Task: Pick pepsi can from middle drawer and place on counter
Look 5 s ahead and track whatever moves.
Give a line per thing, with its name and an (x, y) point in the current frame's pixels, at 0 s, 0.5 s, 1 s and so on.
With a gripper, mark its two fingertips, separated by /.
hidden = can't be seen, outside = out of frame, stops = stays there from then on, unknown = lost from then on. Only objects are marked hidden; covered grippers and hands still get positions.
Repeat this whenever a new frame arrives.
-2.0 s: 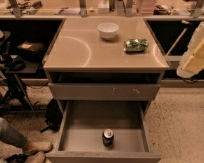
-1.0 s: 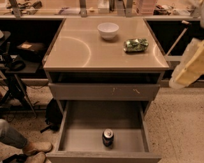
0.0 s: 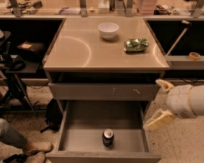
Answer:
robot gripper: (144, 127)/(157, 81) (140, 128)/(152, 86) (139, 131)/(152, 91) (129, 132)/(144, 99) (126, 127)/(143, 98) (124, 135)/(140, 106) (115, 145)/(132, 116) (110, 146)/(126, 119) (109, 147)/(126, 121) (106, 147)/(123, 122) (104, 147)/(120, 124)

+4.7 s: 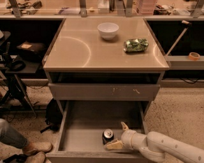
blue pepsi can: (108, 138) (108, 138) (108, 138) (109, 137) (110, 135) (112, 134) (118, 120) (126, 99) (127, 89) (127, 78) (130, 50)
robot gripper: (105, 147)/(122, 123) (103, 147)/(119, 124) (102, 147)/(116, 126) (101, 146)/(114, 127) (104, 141)/(114, 126) (107, 137)/(114, 125) (112, 123)/(120, 112) (119, 103)/(128, 91) (120, 93)/(130, 80) (120, 84)/(130, 68) (123, 58)/(134, 38)

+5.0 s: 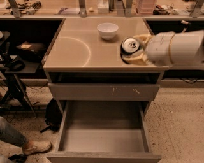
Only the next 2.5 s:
blue pepsi can: (130, 50) (131, 49) (124, 49) (116, 49) (115, 49) (115, 50)
robot gripper: (123, 58)/(134, 38) (125, 54)/(133, 38) (118, 52)/(125, 39) (110, 52)/(117, 40) (109, 52)/(116, 40) (109, 55)/(116, 39)

